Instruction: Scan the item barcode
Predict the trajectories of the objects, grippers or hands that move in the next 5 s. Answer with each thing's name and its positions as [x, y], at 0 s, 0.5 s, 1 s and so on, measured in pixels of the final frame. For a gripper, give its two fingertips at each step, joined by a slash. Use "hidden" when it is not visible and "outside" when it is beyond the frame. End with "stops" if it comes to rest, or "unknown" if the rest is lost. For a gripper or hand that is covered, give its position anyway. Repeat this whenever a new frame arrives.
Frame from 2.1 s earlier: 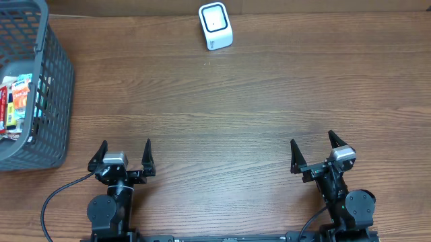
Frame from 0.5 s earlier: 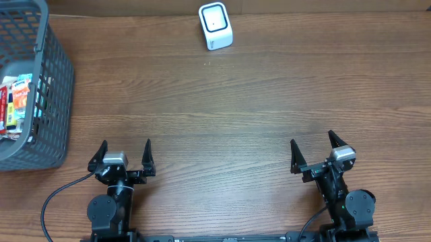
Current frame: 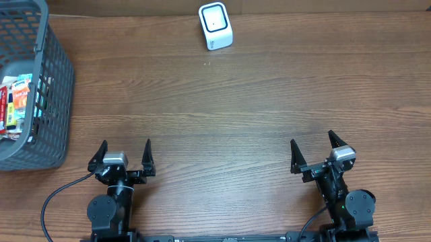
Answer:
robot's left gripper: [111, 142]/[147, 142] [111, 142]/[147, 142] [111, 142]/[147, 142] [111, 142]/[147, 142] [111, 142]/[147, 142] [111, 142]/[147, 142] [111, 142]/[147, 142] [111, 142]/[147, 142] [97, 133]/[138, 133] [31, 163]/[100, 151] outside/[5, 152]

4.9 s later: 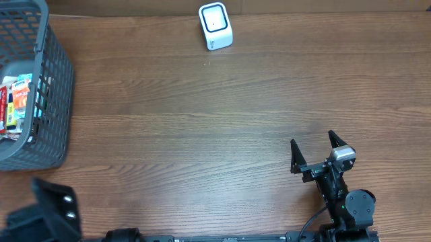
robot's left gripper: outside/[29, 173] outside outside outside outside outside outside/[32, 89] [27, 102]/[57, 92] [29, 105]/[59, 96] [35, 109]/[60, 101] [38, 110]/[53, 105]

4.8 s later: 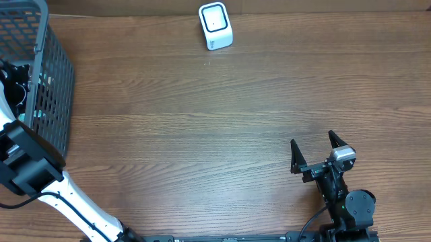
teal and orange snack packet: [26, 97] [20, 83] hidden [69, 52] [160, 73] [217, 104] [264, 130] [266, 134] [268, 137] stops
robot's left gripper: [38, 109]/[54, 104] [18, 94]/[35, 88] outside [79, 73]/[99, 62] [165, 96]/[184, 91] [218, 126]/[237, 123] [254, 147]/[271, 145] [257, 149]/[274, 147] [251, 150]/[280, 149] [252, 137]/[287, 139] [226, 83]/[263, 89]

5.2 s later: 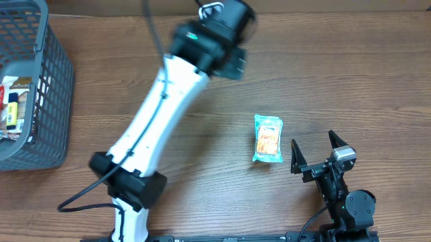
red stick packet: [0, 108] [0, 108] hidden [0, 108] [0, 108] [0, 108] [0, 108] [0, 108] [1, 109] hidden [7, 118]
yellow highlighter with dark cap: [12, 111] [12, 111] hidden [12, 111] [12, 111] [12, 111] [12, 111] [16, 111] [20, 111] stops
robot's left gripper: [189, 61]/[228, 66] [55, 36]/[101, 31] outside outside outside outside outside/[2, 108] [1, 115]/[9, 112] [7, 116]/[7, 116] outside [13, 115]/[14, 115]

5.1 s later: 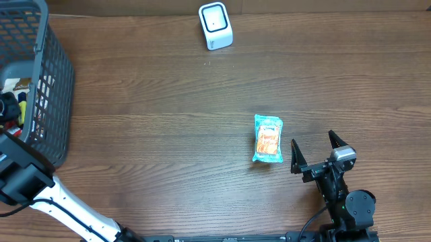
red stick packet: [7, 118] [7, 117] [6, 117] [9, 117] [11, 117] [12, 117] [14, 115] [16, 112] [16, 110] hidden hidden
robot's left gripper: [15, 116]/[18, 115] outside/[14, 103] outside/[26, 96] [8, 123]/[36, 107] [10, 120]/[34, 108] [10, 118]/[40, 105] [18, 115]/[47, 105] [30, 111]/[34, 110] [23, 106]/[28, 104] outside outside

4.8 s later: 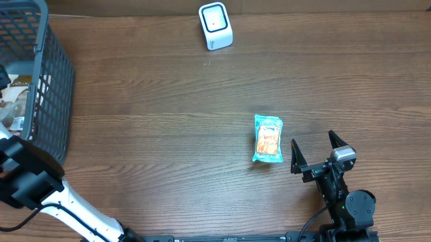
red stick packet: hidden hidden [44, 78] [102, 97] [159, 116] [217, 135] stops
yellow highlighter with dark cap: hidden hidden [46, 76] [106, 95] [165, 115] [225, 134] stops
robot's left gripper: outside/[4, 80] outside [74, 79]/[77, 75] [161, 109]/[166, 107] [218, 133]/[223, 133] [217, 139]/[228, 137] [212, 128]/[229, 128] [139, 45]/[170, 50] [24, 50]/[63, 47] outside outside/[13, 92]

